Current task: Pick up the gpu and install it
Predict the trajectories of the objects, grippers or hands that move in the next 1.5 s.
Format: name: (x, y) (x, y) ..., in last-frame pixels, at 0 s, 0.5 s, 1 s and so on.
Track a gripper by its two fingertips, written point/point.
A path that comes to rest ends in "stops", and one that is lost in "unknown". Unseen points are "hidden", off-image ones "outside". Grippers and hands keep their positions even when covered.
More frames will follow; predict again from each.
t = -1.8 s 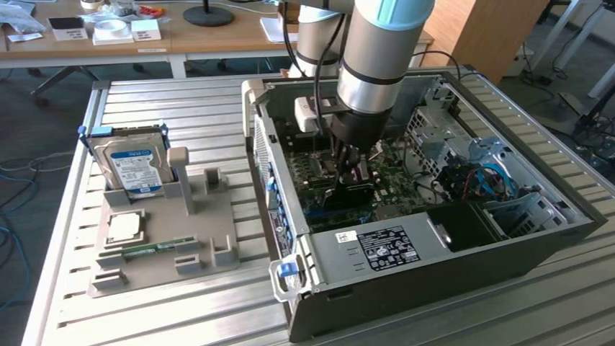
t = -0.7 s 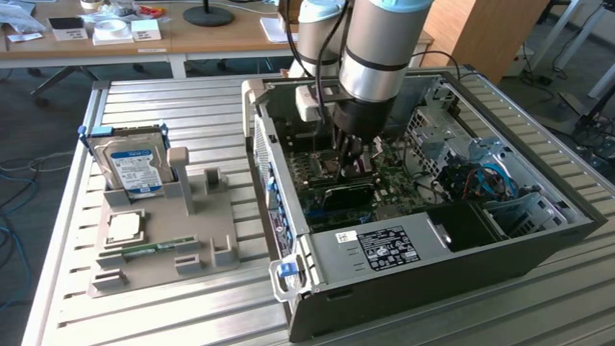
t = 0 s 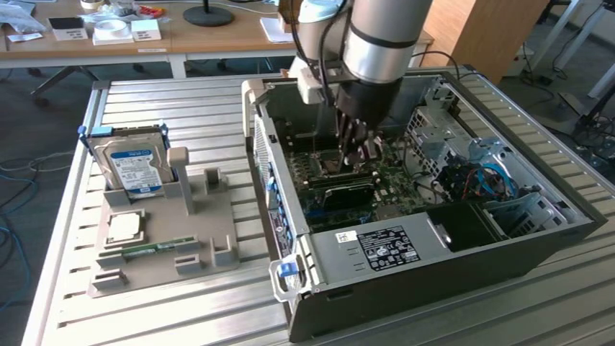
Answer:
gripper: (344, 171)/(344, 172) (346, 165)/(346, 165) (347, 160)/(348, 161) (348, 157)/(348, 157)

